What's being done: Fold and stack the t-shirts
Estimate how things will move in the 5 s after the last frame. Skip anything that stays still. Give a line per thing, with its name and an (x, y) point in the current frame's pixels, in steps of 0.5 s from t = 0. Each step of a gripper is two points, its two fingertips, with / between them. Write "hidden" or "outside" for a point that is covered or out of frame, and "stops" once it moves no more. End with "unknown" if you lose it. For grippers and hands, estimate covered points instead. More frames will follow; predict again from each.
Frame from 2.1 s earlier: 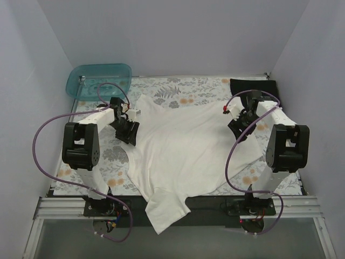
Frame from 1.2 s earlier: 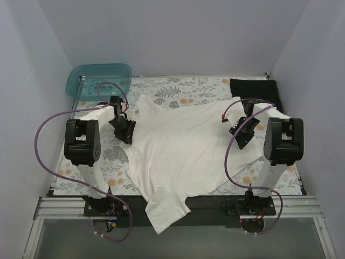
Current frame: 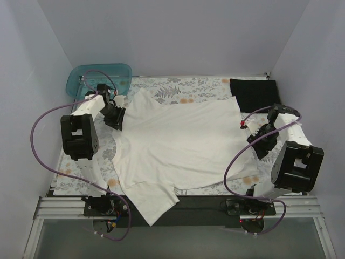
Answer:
robot's left gripper: (118, 129)/(122, 130) (127, 135)/(131, 137) (126, 140)/(131, 142) (122, 140)/(127, 141) (128, 124)/(132, 125) (120, 125)/(125, 126) (122, 105)/(130, 106) (123, 104)/(131, 104) (124, 107)/(132, 107) (124, 108)/(132, 108) (127, 108)/(135, 109)
robot's right gripper: (259, 159)/(263, 154) (251, 167)/(255, 163) (256, 175)/(256, 174) (259, 171)/(260, 169) (243, 139)/(245, 138) (236, 136)/(238, 135) (234, 98)/(239, 96) (232, 100)/(237, 98) (231, 99)/(236, 97) (231, 98)/(232, 98) (231, 98)/(231, 98)

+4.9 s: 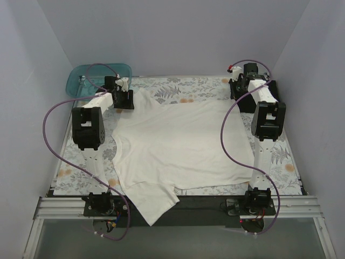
white t-shirt: (178, 150) (178, 150) (178, 150) (178, 150) (178, 150) (178, 150) (178, 148) (178, 150) (178, 155) stops
robot's left gripper: (126, 108)/(134, 108) (128, 106)/(136, 107) (129, 104)/(137, 106) (129, 102)/(136, 104) (130, 101)/(136, 102) (131, 101)/(132, 101) (128, 92)/(129, 92) (123, 97)/(124, 98) (122, 105)/(124, 105) (122, 114)/(123, 115) (123, 126)/(124, 127)
robot's right gripper: (231, 98)/(231, 98) (232, 98)/(232, 98) (231, 98)/(231, 98) (231, 98)/(231, 98) (232, 98)/(232, 98) (232, 98)/(232, 98) (236, 92)/(236, 92) (239, 98)/(239, 98) (239, 105)/(239, 105) (240, 115)/(240, 115) (240, 119)/(240, 119)

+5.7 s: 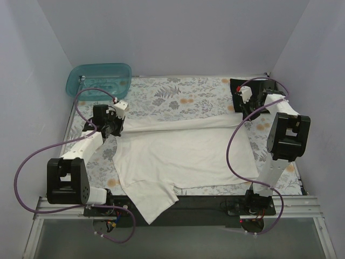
robot's left gripper: (122, 128)/(123, 128) (122, 136)/(123, 136) (119, 123)/(124, 125) (124, 122)/(129, 123) (124, 120)/(129, 120) (119, 120)/(125, 120) (121, 119)/(126, 119) (123, 120)/(127, 120) (124, 118)/(125, 118) (124, 118)/(124, 118) (124, 128)/(125, 129)
robot's right gripper: (244, 120)/(244, 120) (244, 124)/(244, 124) (244, 122)/(248, 119) (232, 116)/(236, 114) (188, 111)/(191, 108) (155, 113)/(158, 111) (146, 120)/(151, 117) (146, 120)/(150, 117) (146, 121)/(147, 120) (147, 121)/(147, 120) (152, 130)/(152, 130)

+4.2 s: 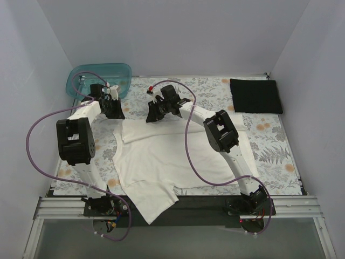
white t-shirt: (179, 159) (179, 159) (179, 159) (179, 160) (179, 160) (179, 160) (176, 158) (175, 158) (173, 157) (167, 145) (164, 138)
robot's left gripper: (124, 118)/(125, 118) (124, 121)/(125, 121) (125, 134)/(126, 134) (126, 148)/(127, 149) (126, 140)/(129, 142) (129, 136)/(133, 137) (125, 136)/(130, 136) (119, 131)/(124, 131) (120, 128)/(125, 128) (113, 124)/(118, 124) (110, 113)/(115, 113)
robot's right gripper: (146, 121)/(147, 121) (147, 121)/(147, 121) (152, 133)/(152, 133) (154, 147)/(155, 147) (159, 141)/(162, 138) (222, 124)/(225, 122) (238, 131)/(242, 130) (235, 124)/(239, 122) (225, 124)/(229, 122) (218, 127)/(221, 125) (213, 111)/(217, 109)

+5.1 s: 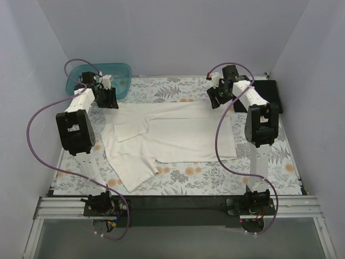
white t-shirt: (163, 138) (163, 138) (163, 138) (163, 138) (163, 138) (163, 138) (163, 138) (163, 138) (162, 139) (164, 134) (164, 129)
robot's left gripper: (113, 108)/(119, 108) (113, 124)/(120, 128) (117, 140)/(124, 145) (116, 144)/(123, 148) (116, 154)/(121, 161) (112, 154)/(115, 160) (113, 162)/(116, 168) (114, 163)/(114, 164) (110, 159)/(111, 160) (111, 143)/(111, 144) (111, 131)/(112, 132)
robot's right gripper: (212, 108)/(220, 103) (221, 136)/(228, 125) (232, 162)/(235, 155) (231, 163)/(234, 156) (234, 156)/(234, 156) (233, 155)/(233, 155) (233, 155)/(233, 155) (233, 155)/(233, 155) (236, 155)/(236, 155) (235, 141)/(235, 141) (233, 133)/(233, 133)

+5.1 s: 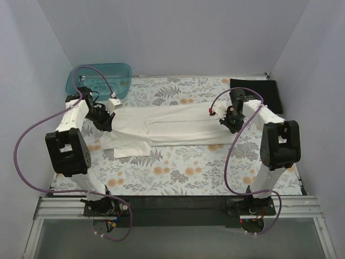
robot's left gripper: (111, 130)/(112, 131) (113, 127)/(113, 128) (114, 125)/(114, 125) (114, 123)/(115, 124) (115, 124)/(115, 125) (109, 123)/(114, 126) (106, 142)/(113, 144) (104, 142)/(112, 143) (103, 143)/(110, 144) (104, 145)/(107, 145) (106, 154)/(107, 154)
robot's right gripper: (233, 132)/(233, 132) (232, 131)/(232, 131) (232, 129)/(232, 129) (232, 129)/(232, 129) (231, 130)/(231, 130) (233, 127)/(237, 122) (233, 138)/(239, 136) (233, 141)/(237, 139) (232, 140)/(236, 139) (232, 141)/(232, 141) (238, 146)/(238, 146)

